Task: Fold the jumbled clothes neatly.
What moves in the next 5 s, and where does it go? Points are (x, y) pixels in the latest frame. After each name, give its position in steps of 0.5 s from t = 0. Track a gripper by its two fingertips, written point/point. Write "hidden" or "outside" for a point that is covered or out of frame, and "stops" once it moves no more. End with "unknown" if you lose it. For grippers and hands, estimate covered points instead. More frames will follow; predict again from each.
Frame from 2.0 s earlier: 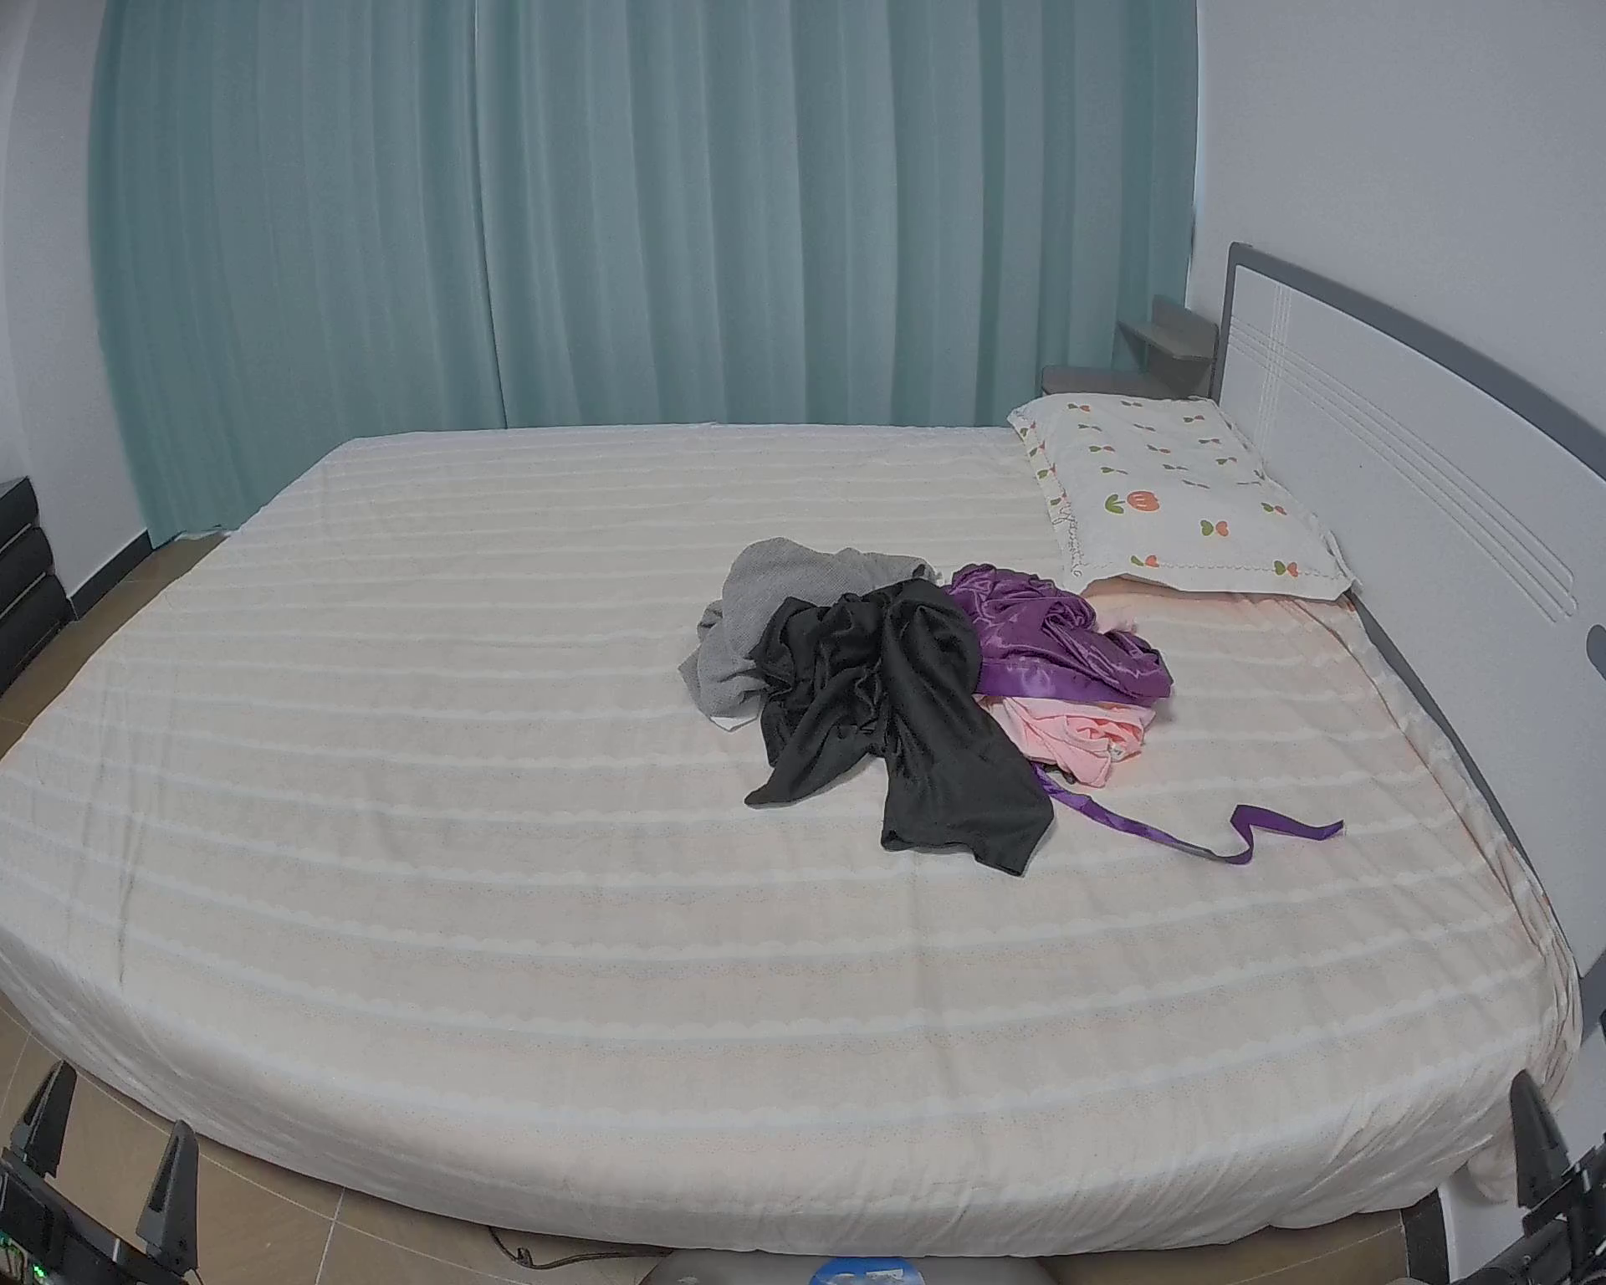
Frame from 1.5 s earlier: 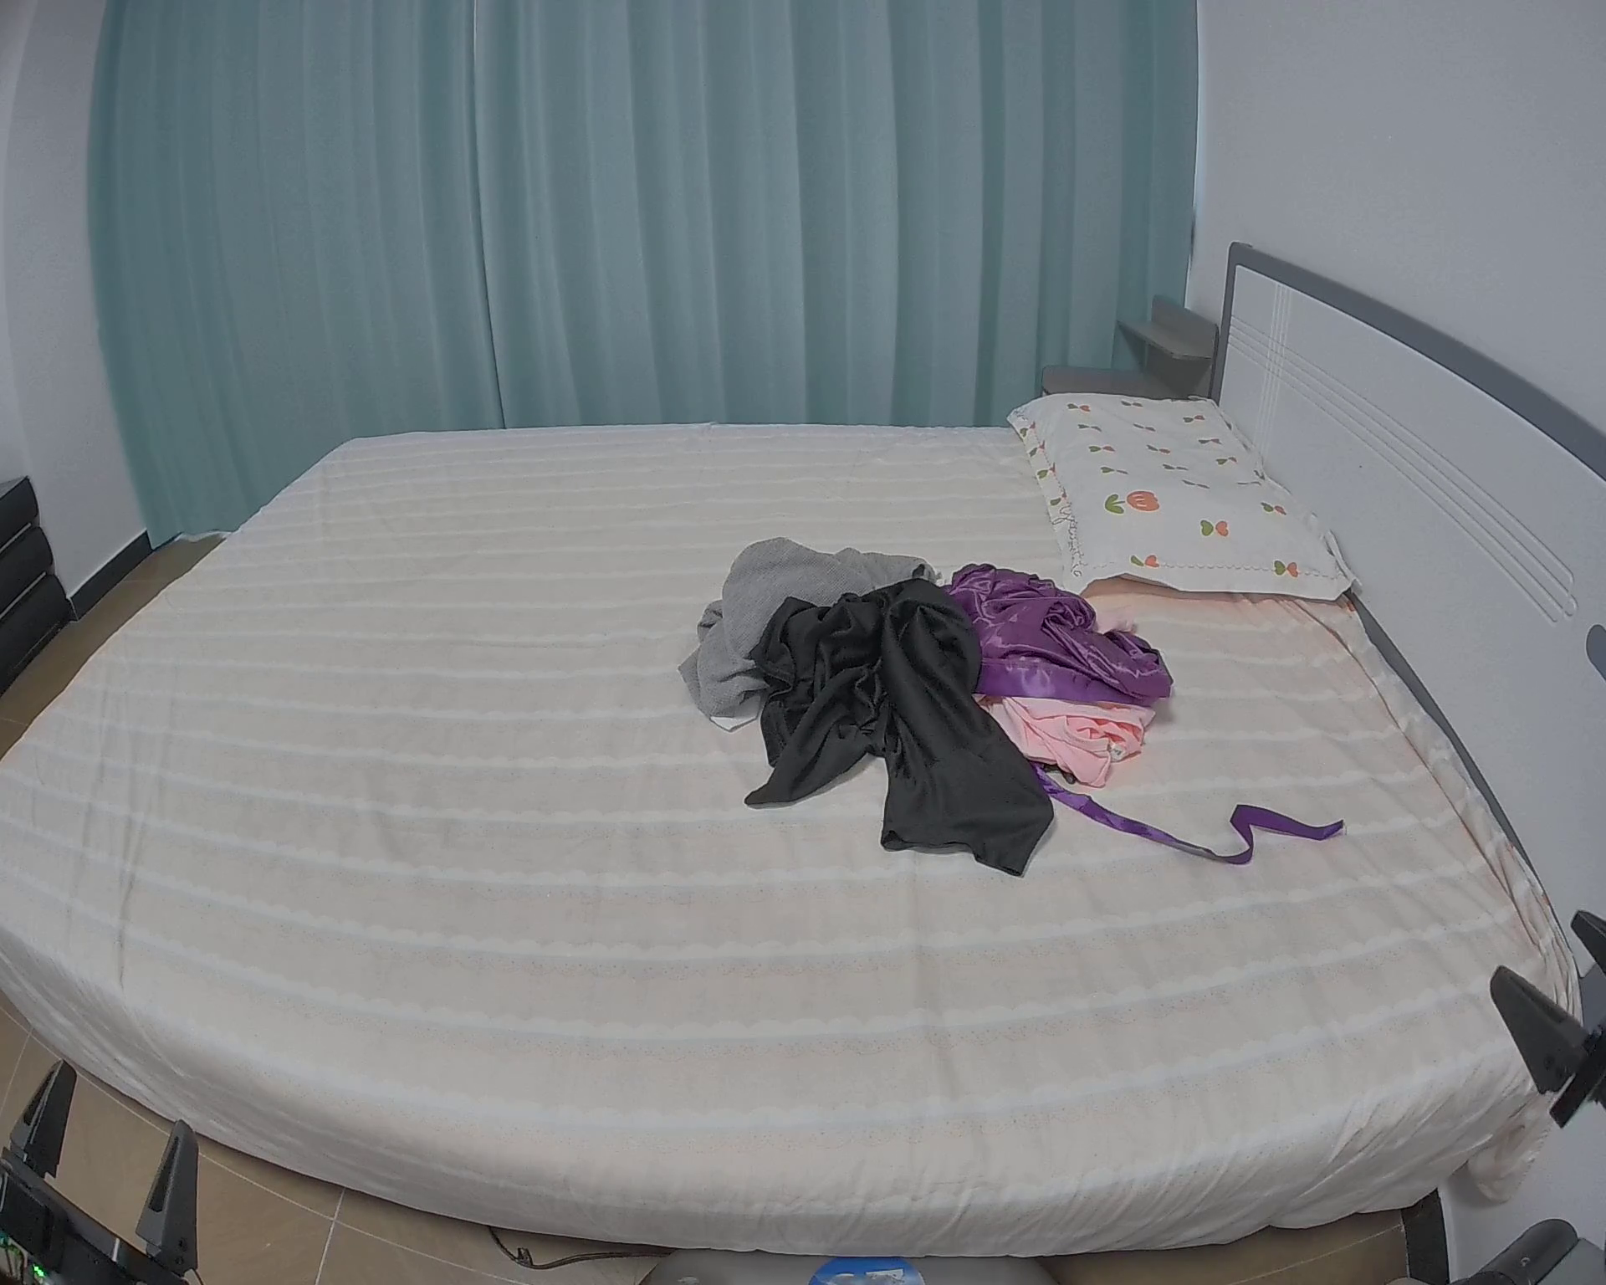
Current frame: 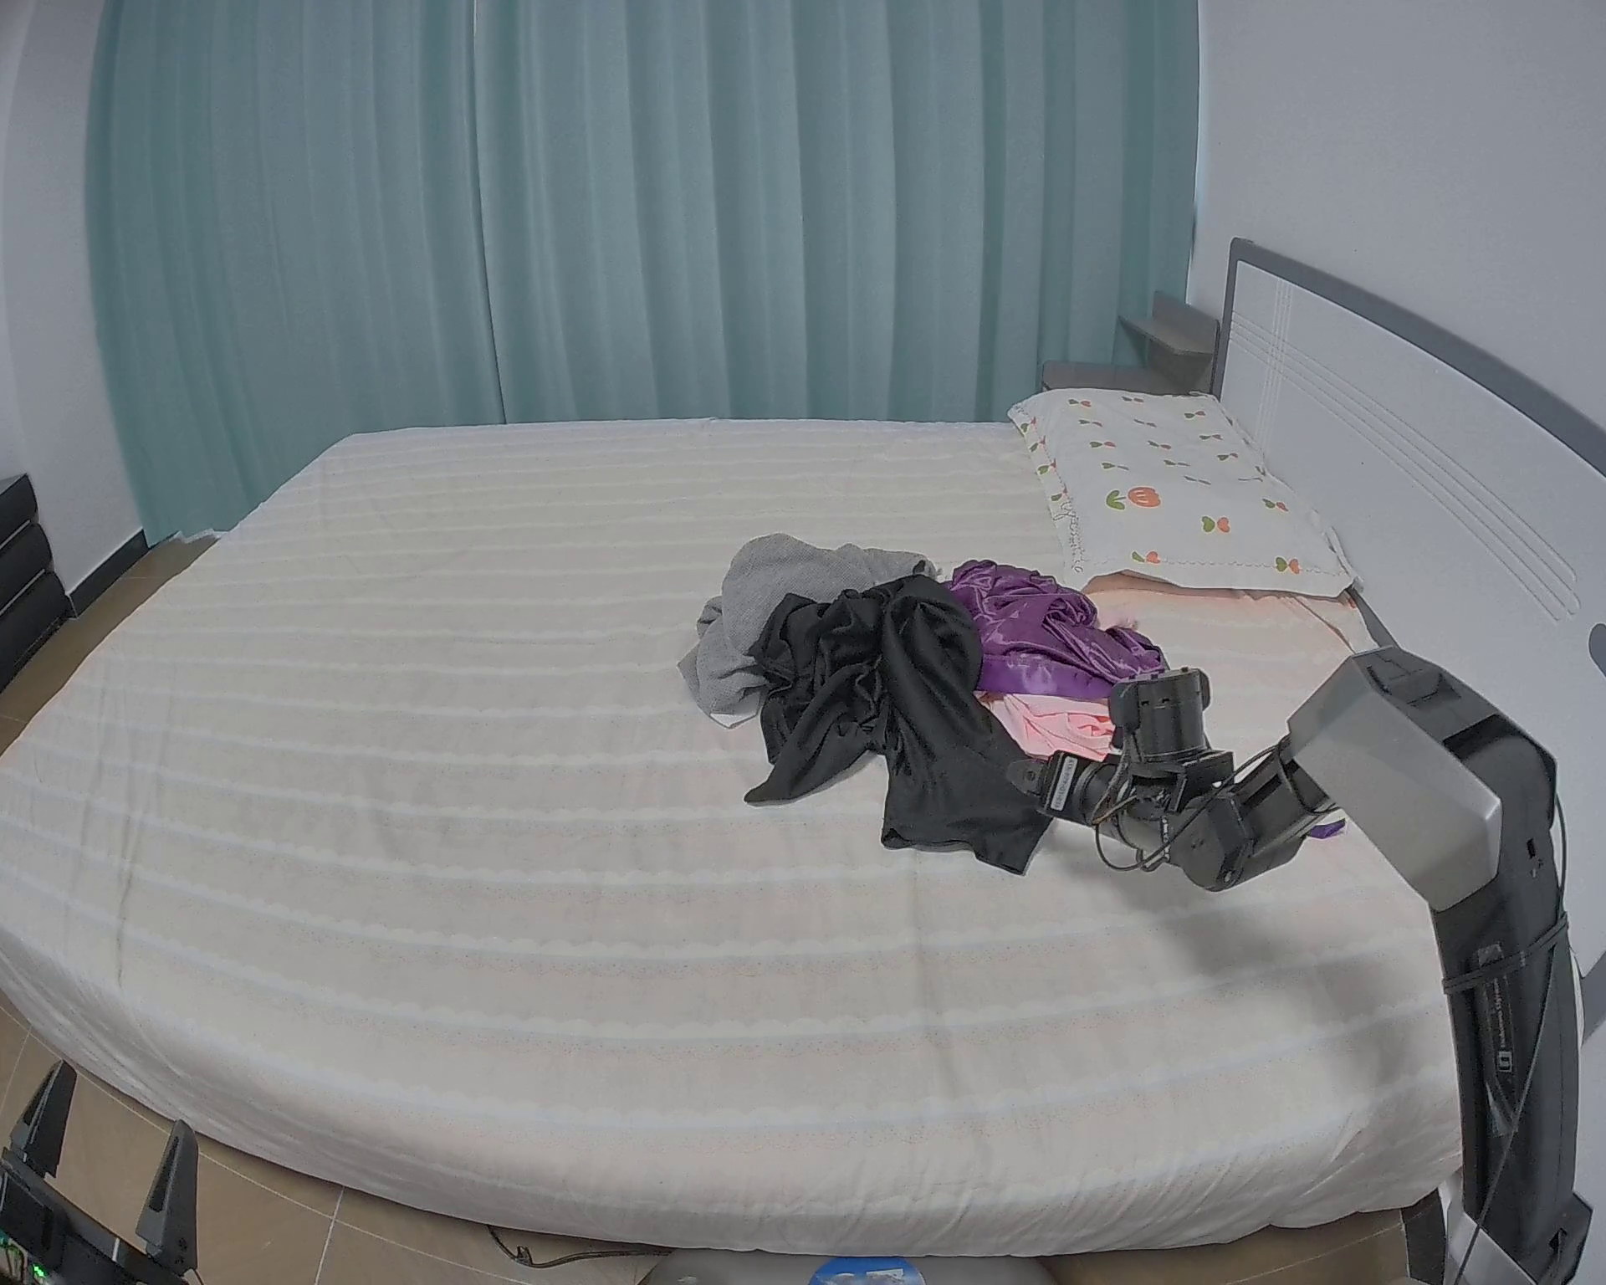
black T-shirt: (896, 708) (896, 708) (896, 708) (901, 711) (922, 715) (966, 725) (1012, 751) stops
robot's left gripper: (73, 1068)/(186, 1127) (73, 1068)/(186, 1127) (73, 1068)/(186, 1127) (73, 1068)/(186, 1127) (73, 1068)/(186, 1127) (77, 1068)/(192, 1132) (33, 1027)/(136, 1091) (147, 1014)/(254, 1079) (350, 1019)/(471, 1081) (591, 1021)/(722, 1068) (726, 1007)/(851, 1038)
robot's right gripper: (1017, 773)/(1104, 800) (979, 800)/(1063, 832) (987, 805)/(1008, 815) (1007, 817)/(1012, 821) (1045, 718)/(1049, 723) (1112, 498)/(1116, 504) (1139, 445)/(1142, 451) (1132, 454)/(1135, 461) (1097, 478)/(1101, 484) (1113, 460)/(1116, 466) (1131, 414)/(1135, 421)

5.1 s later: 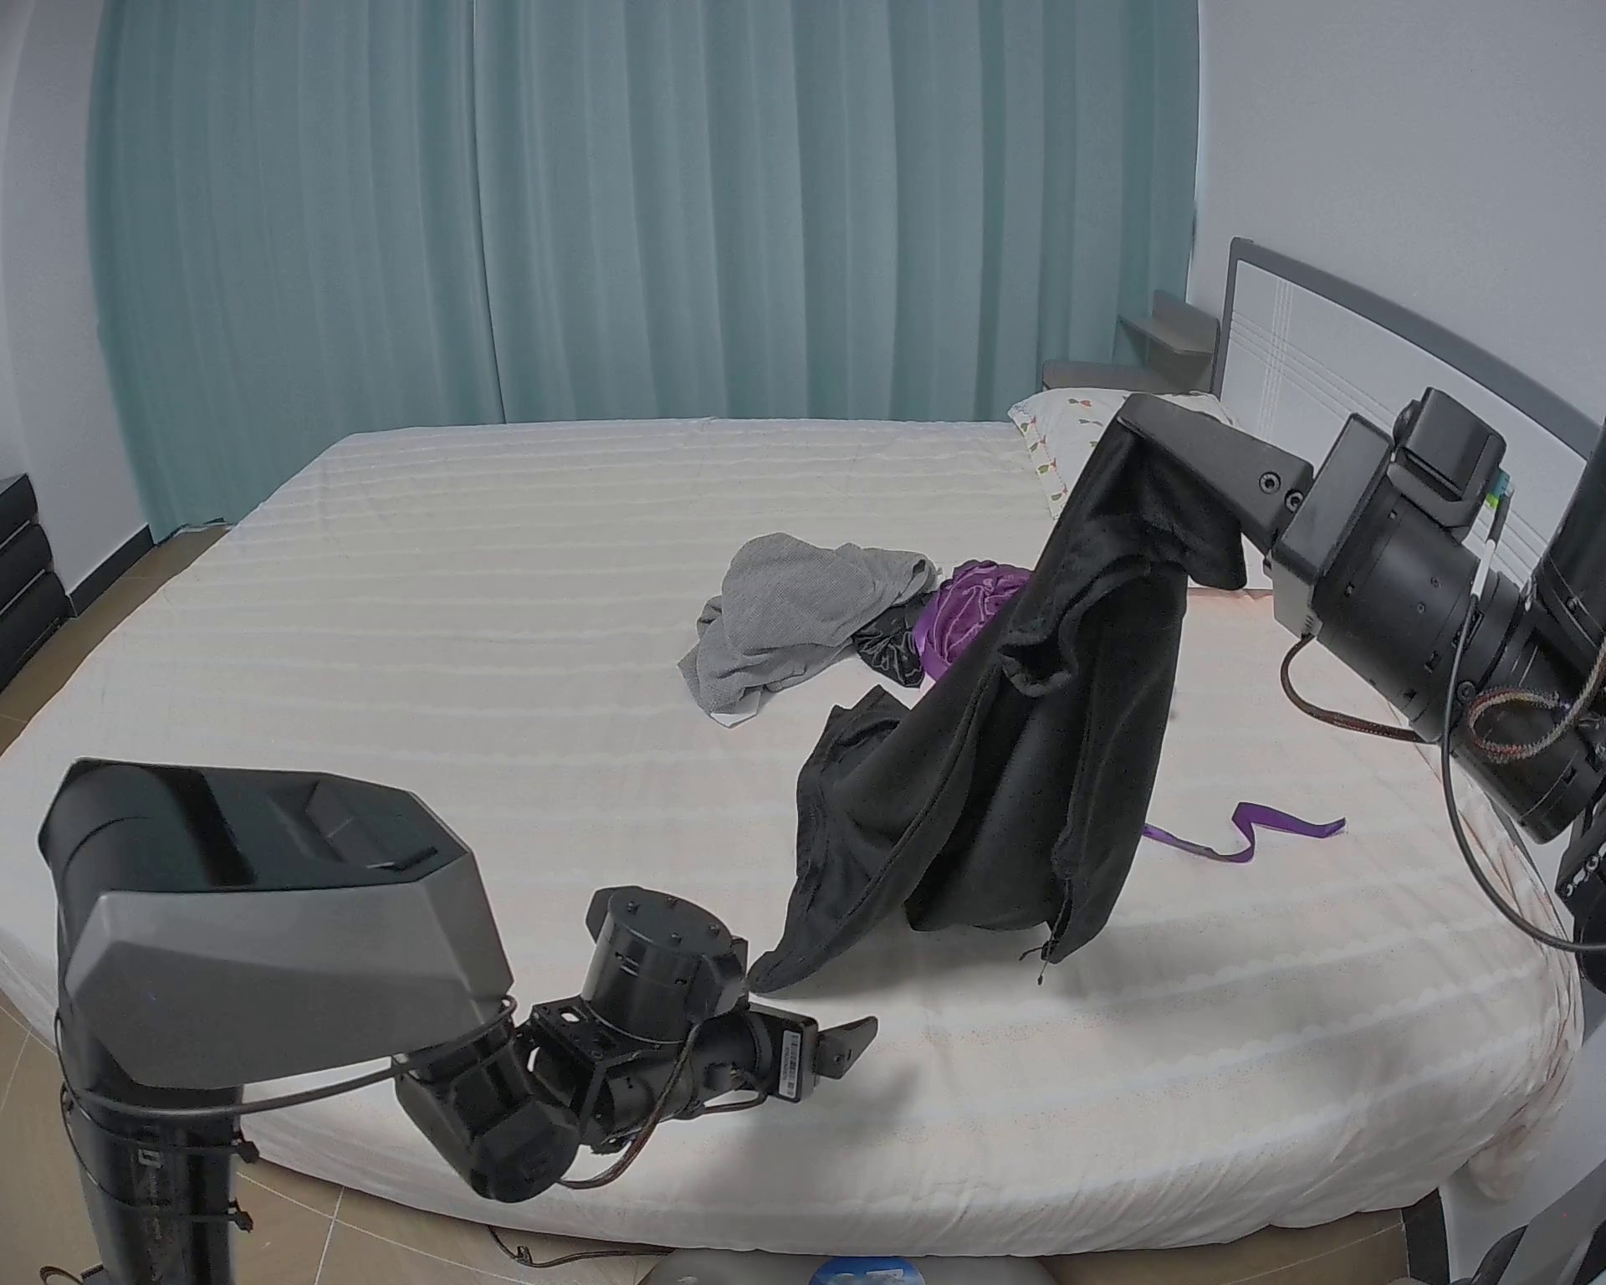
black T-shirt: (1011, 740) (1014, 740) (1016, 743) (1038, 752) (1035, 707) (950, 830) (906, 894) (909, 879) (922, 883) (936, 886) (949, 899)
robot's left gripper: (743, 992)/(866, 1021) (777, 948)/(892, 968) (818, 954)/(826, 955) (745, 844)/(752, 843) (647, 595)/(655, 591) (602, 783)/(609, 778) (603, 880)/(610, 876) (606, 875)/(613, 870) (595, 863)/(602, 859) (593, 853)/(599, 848) (589, 839)/(596, 834)
robot's right gripper: (1133, 410)/(1136, 417) (1137, 412)/(1141, 419) (1154, 413)/(1157, 419) (1183, 447)/(1187, 453) (1276, 292)/(1280, 299) (1202, 660)/(1206, 665) (1181, 761)/(1185, 766) (1172, 778)/(1176, 783) stops

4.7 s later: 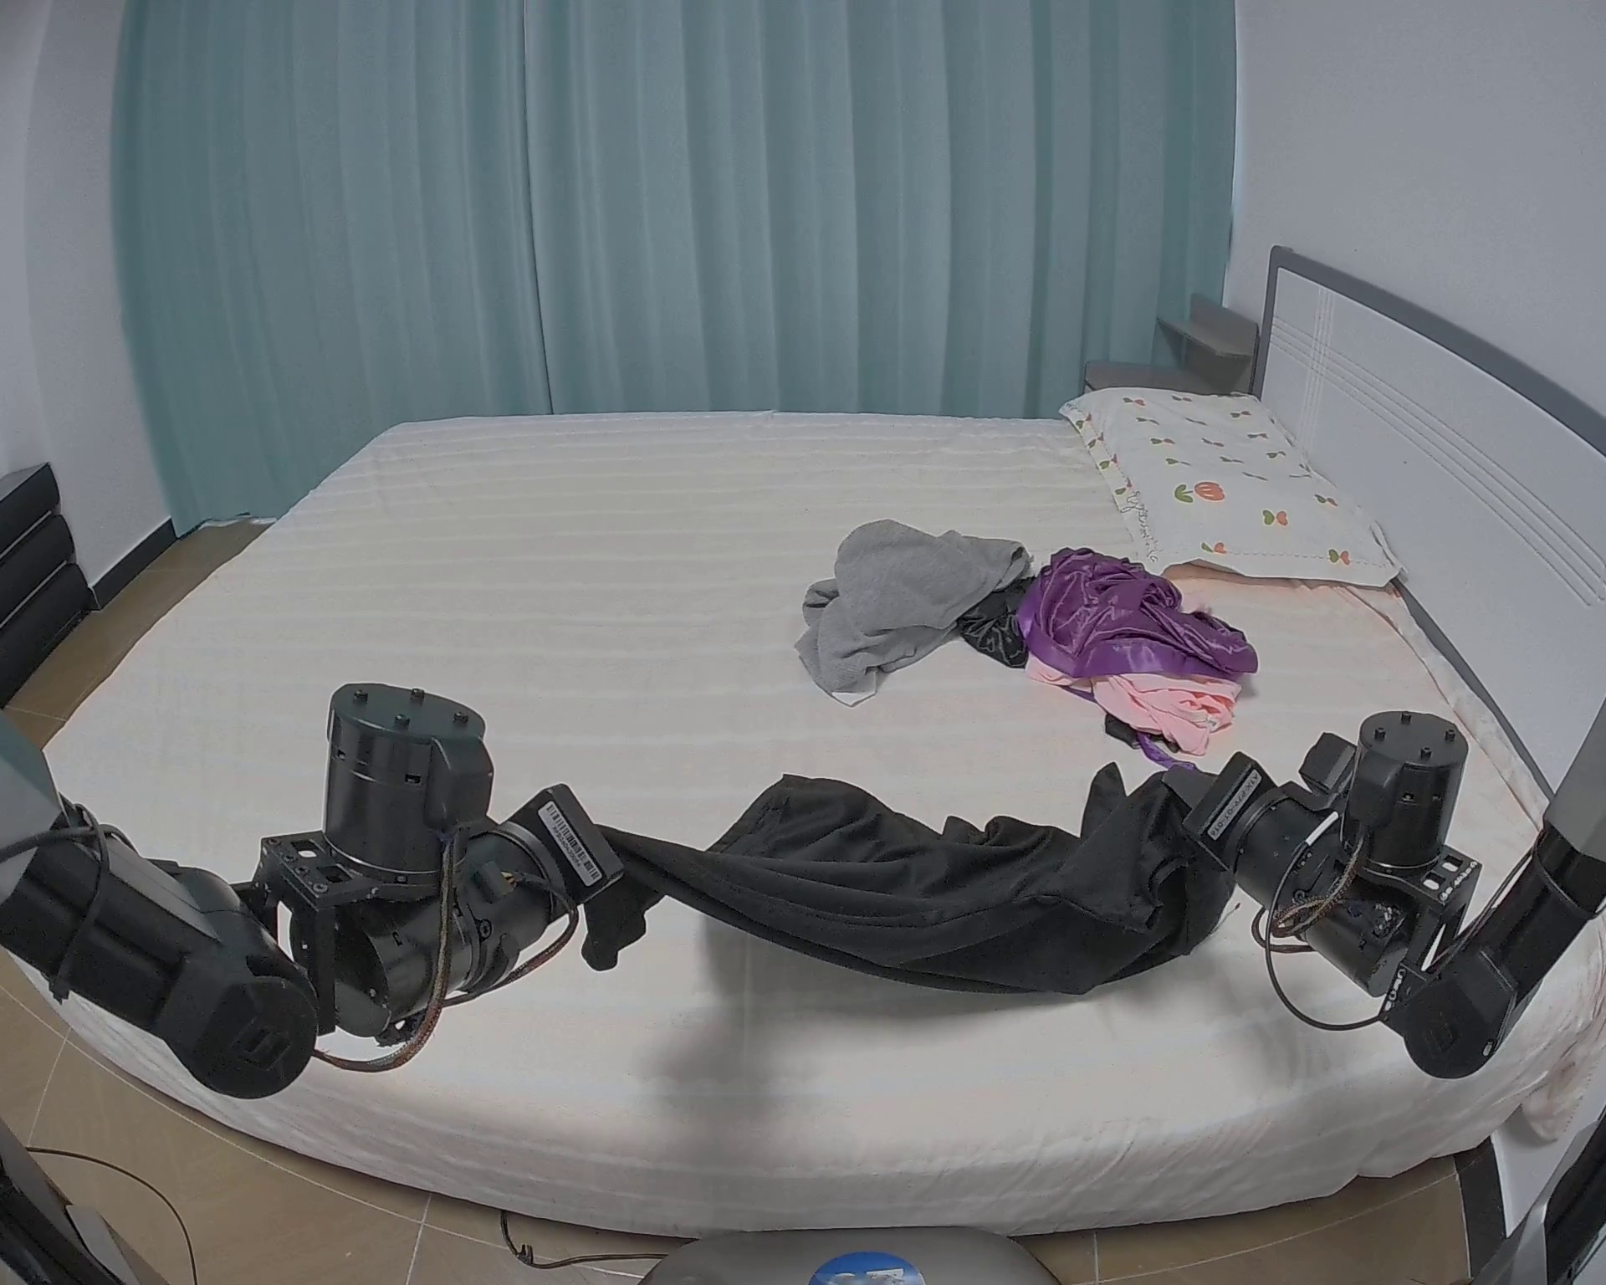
black T-shirt: (949, 893) (949, 903) (949, 908) (949, 915) (949, 919) (951, 910) (958, 898) (944, 869) (929, 840) (911, 870) (893, 909)
robot's left gripper: (592, 849)/(599, 844) (588, 836)/(595, 831) (587, 832)/(593, 827) (586, 831)/(593, 826) (581, 857)/(588, 852) (571, 893)/(578, 888) (487, 790)/(494, 784) (462, 494)/(469, 485) (558, 549)/(565, 543) (622, 682)/(628, 678) (588, 760)/(675, 704)
robot's right gripper: (1172, 777)/(1177, 781) (1171, 776)/(1176, 780) (1171, 775)/(1176, 780) (1172, 773)/(1176, 777) (1180, 784)/(1184, 788) (1231, 788)/(1235, 792) (1347, 646)/(1351, 652) (1412, 312)/(1415, 319) (1281, 397)/(1285, 403) (1183, 568)/(1188, 571) (1098, 677)/(1176, 725)

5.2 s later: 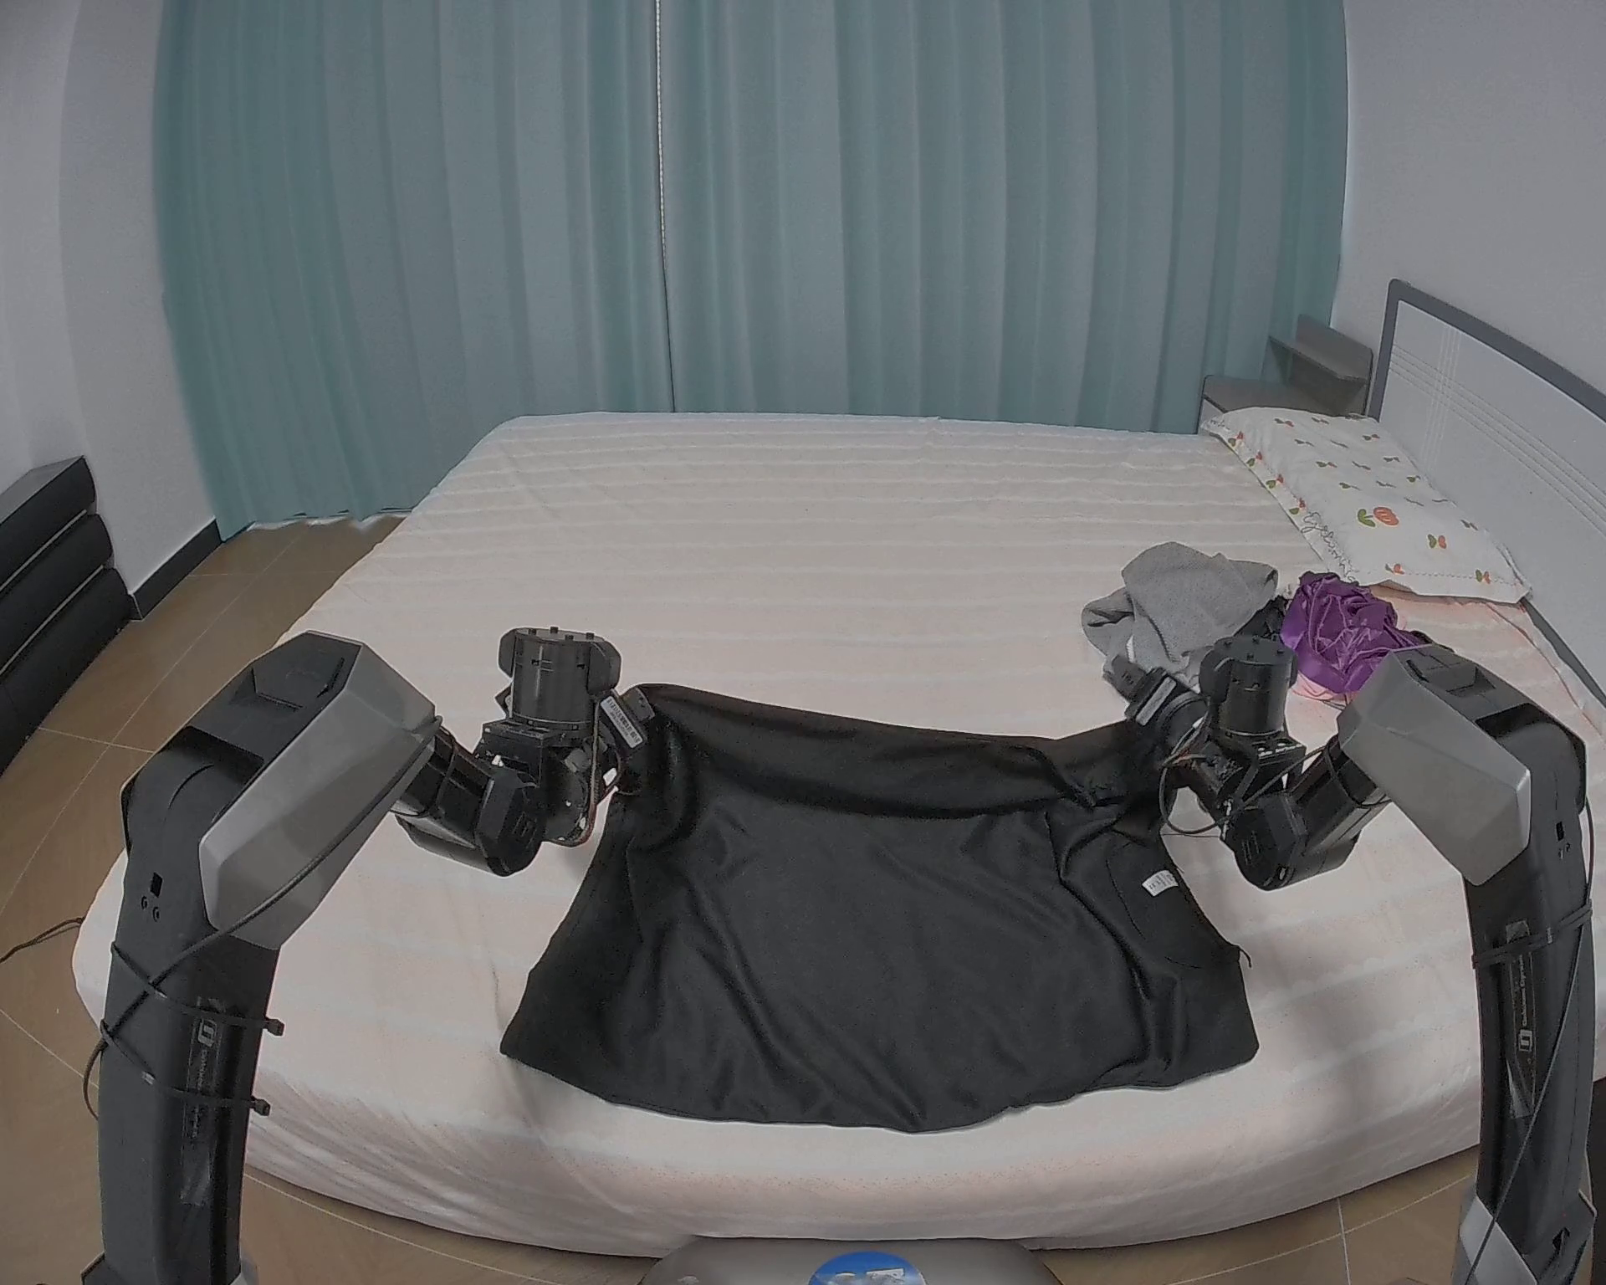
robot's left gripper: (551, 764)/(636, 704) (505, 811)/(586, 751) (508, 916)/(579, 836) (511, 932)/(575, 841) (511, 935)/(574, 845) (510, 935)/(574, 844) (510, 935)/(574, 845) (510, 942)/(576, 852) (495, 954)/(563, 862) (495, 998)/(568, 906) (507, 1008)/(575, 909)
robot's right gripper: (1126, 662)/(1196, 717) (1128, 727)/(1196, 782) (1126, 757)/(1188, 822) (1114, 733)/(1174, 800) (1123, 712)/(1187, 769) (1142, 740)/(1153, 749) (1175, 678)/(1178, 682) (1148, 681)/(1202, 743) (1168, 750)/(1224, 817) (1208, 866)/(1261, 936) (1212, 895)/(1263, 967)

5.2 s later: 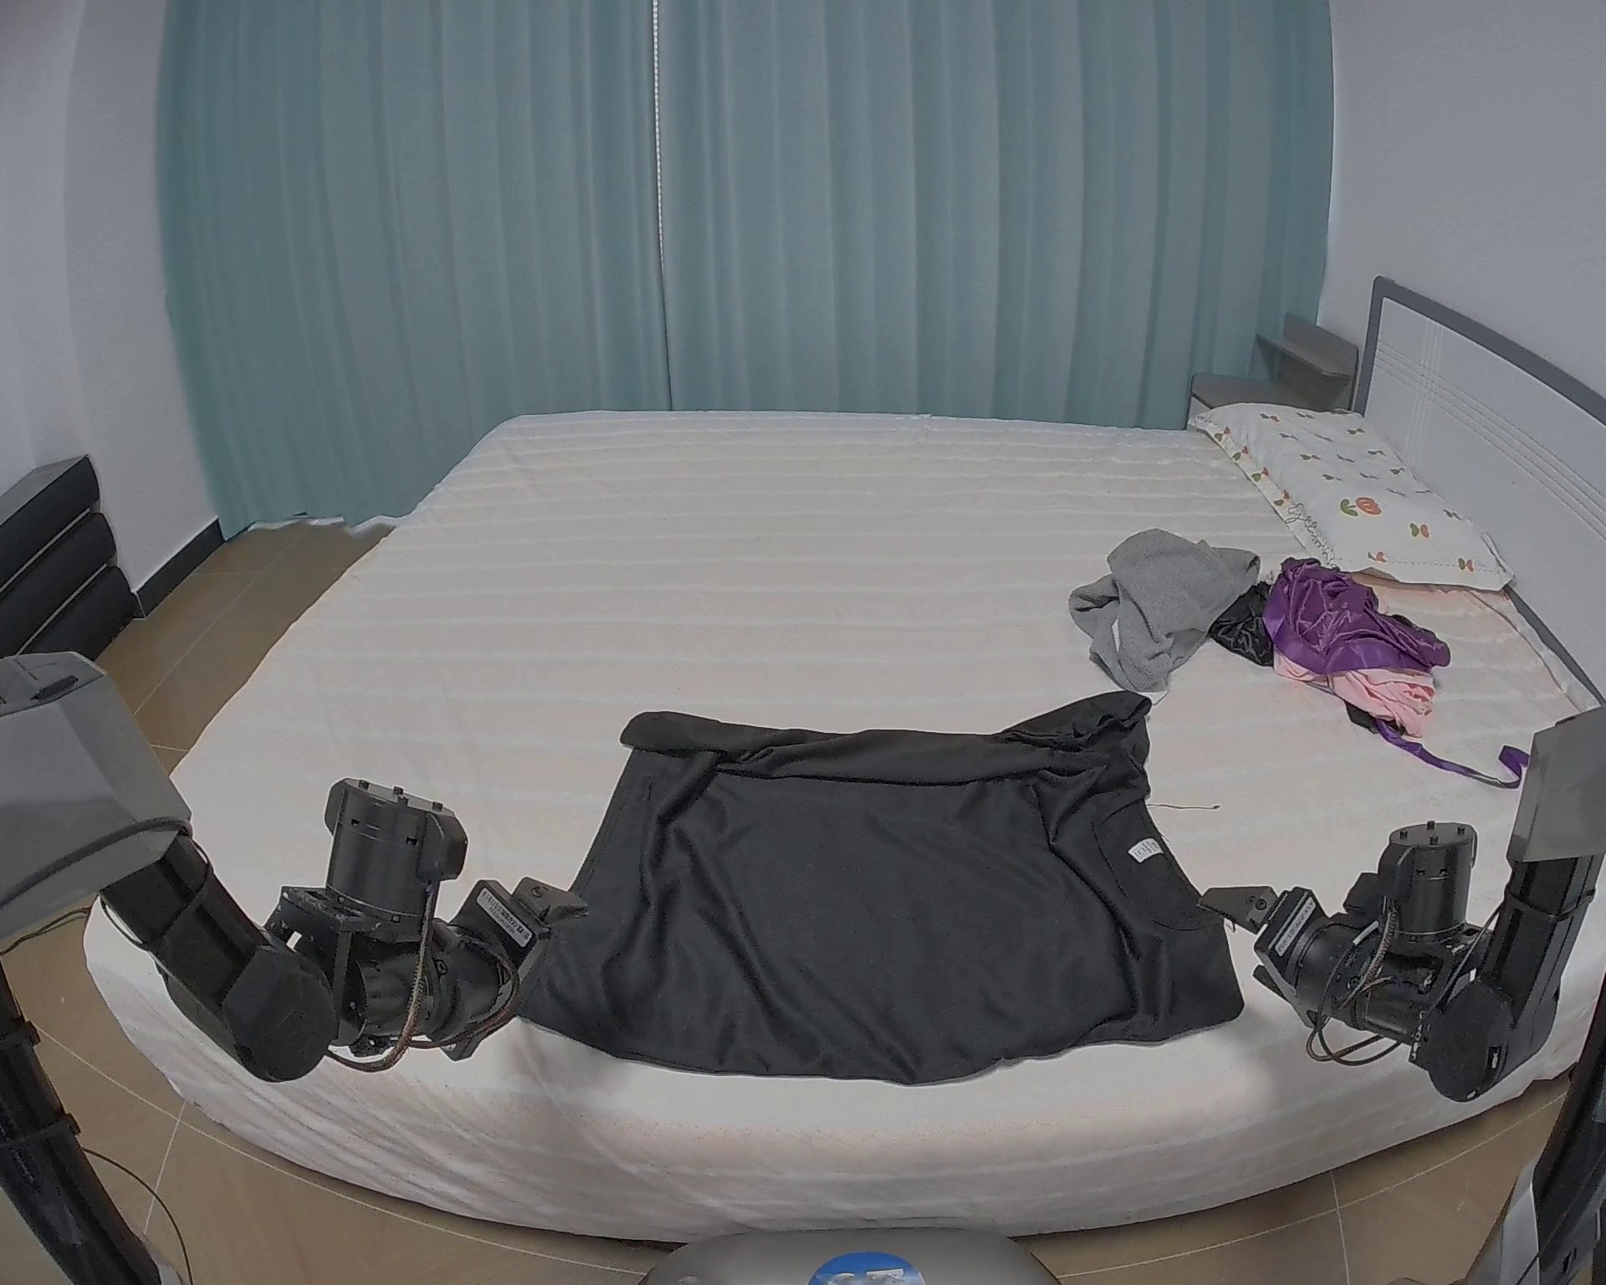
black T-shirt: (873, 896) (821, 898) (816, 903) (813, 906) (813, 906) (813, 906) (813, 906) (800, 906) (798, 905) (786, 889) (778, 881)
robot's left gripper: (510, 1010)/(578, 911) (511, 1014)/(581, 915) (503, 1014)/(572, 916) (454, 1021)/(529, 936) (439, 1034)/(517, 959) (436, 1014)/(489, 965) (434, 1014)/(439, 1010) (374, 1013)/(379, 1009) (380, 1016)/(385, 1012) (388, 1022)/(393, 1018) (393, 1018)/(398, 1014)
robot's right gripper: (1207, 901)/(1259, 971) (1193, 914)/(1247, 983) (1183, 927)/(1239, 994) (1177, 936)/(1233, 1001) (1172, 946)/(1229, 1010) (1169, 946)/(1227, 1009) (1164, 962)/(1225, 1020) (1131, 960)/(1198, 1007) (1151, 945)/(1155, 947) (1149, 838)/(1153, 841) (1106, 773)/(1139, 798)

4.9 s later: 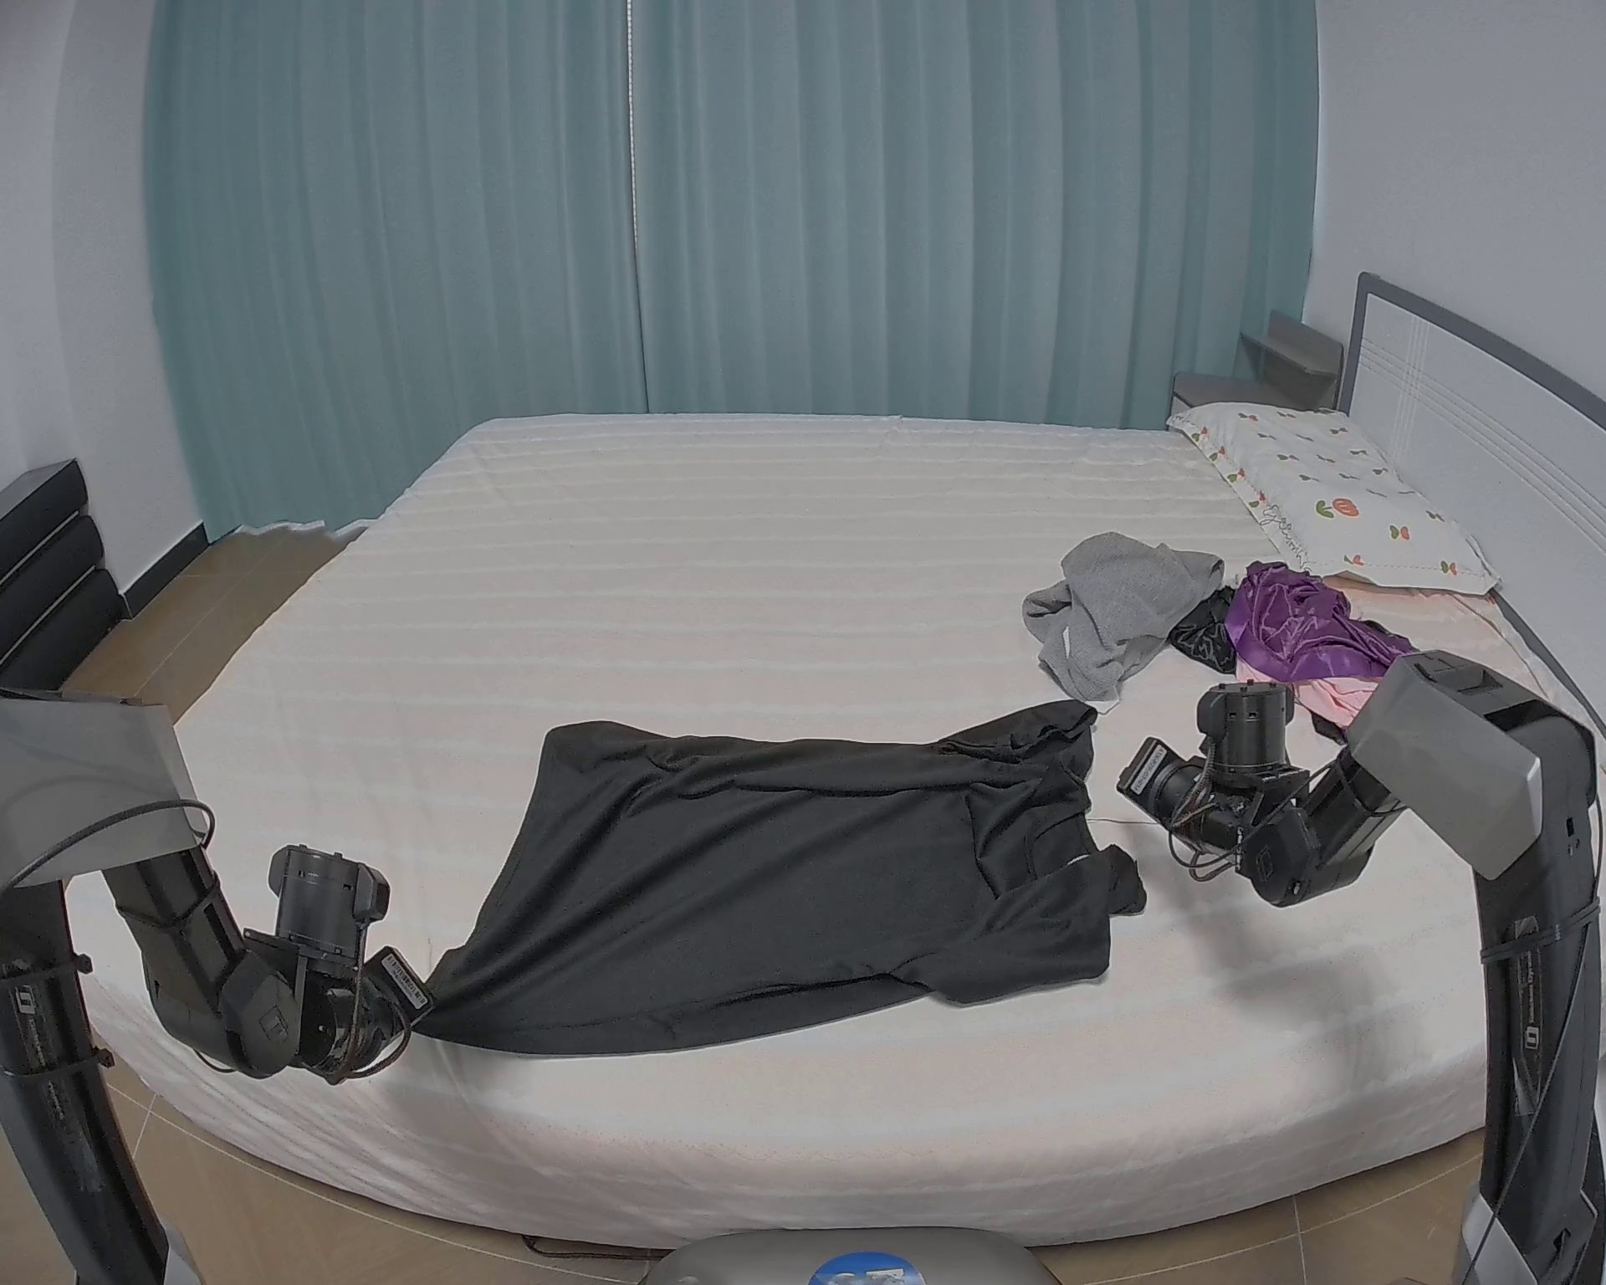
black T-shirt: (778, 881) (778, 881) (778, 881) (781, 884) (801, 908) (826, 944) (826, 962) (821, 974) (826, 973) stops
robot's left gripper: (392, 1017)/(396, 1014) (397, 1015)/(401, 1011) (395, 1006)/(400, 1002) (393, 1005)/(398, 1001) (376, 1022)/(382, 1019) (367, 1094)/(374, 1092) (374, 1104)/(381, 1103) (377, 1110)/(384, 1108) (380, 1117)/(386, 1115) (360, 1138)/(447, 1122) (390, 1090)/(490, 1041)
robot's right gripper: (1126, 778)/(1136, 786) (1072, 843)/(1145, 889) (1038, 935)/(1121, 961) (1083, 936)/(1088, 938) (1173, 972)/(1177, 974) (1229, 1067)/(1234, 1068) (1181, 1074)/(1217, 1083) (1139, 1017)/(1213, 1038) (1211, 1025)/(1215, 1027) (1189, 1004)/(1246, 1029) (1169, 932)/(1226, 1000)

